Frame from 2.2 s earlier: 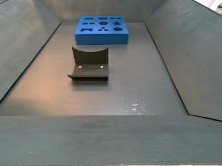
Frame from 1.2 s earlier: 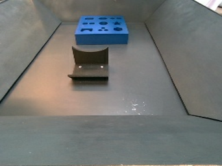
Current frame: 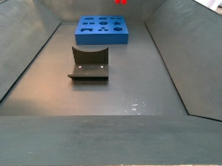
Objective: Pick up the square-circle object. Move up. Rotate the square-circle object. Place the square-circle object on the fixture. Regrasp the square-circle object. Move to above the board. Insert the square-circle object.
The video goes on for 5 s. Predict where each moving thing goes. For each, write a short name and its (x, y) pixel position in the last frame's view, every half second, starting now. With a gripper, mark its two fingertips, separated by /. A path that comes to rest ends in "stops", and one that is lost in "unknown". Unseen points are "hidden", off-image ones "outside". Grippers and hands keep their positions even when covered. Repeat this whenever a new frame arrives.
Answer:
red two-pronged square-circle object: (121, 1) (120, 2) (119, 2) (118, 4) (118, 5) (118, 6) (118, 6) (118, 6) (118, 7) stops
gripper: outside outside outside outside outside (115, 1)/(122, 1) (115, 1)/(122, 1) (115, 0)/(122, 0) (114, 2)/(121, 2) (114, 4)/(121, 4) (114, 4)/(122, 5)

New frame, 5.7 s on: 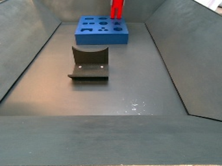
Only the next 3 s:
red two-pronged square-circle object: (117, 8) (117, 8) (117, 8) (117, 9) (118, 9) (120, 11) (119, 12)
gripper: (113, 4)/(121, 5) (113, 5)/(121, 5) (113, 5)/(120, 5) (113, 6)/(121, 6) (114, 7)/(121, 7) (116, 11)/(123, 11) (116, 11)/(123, 11)

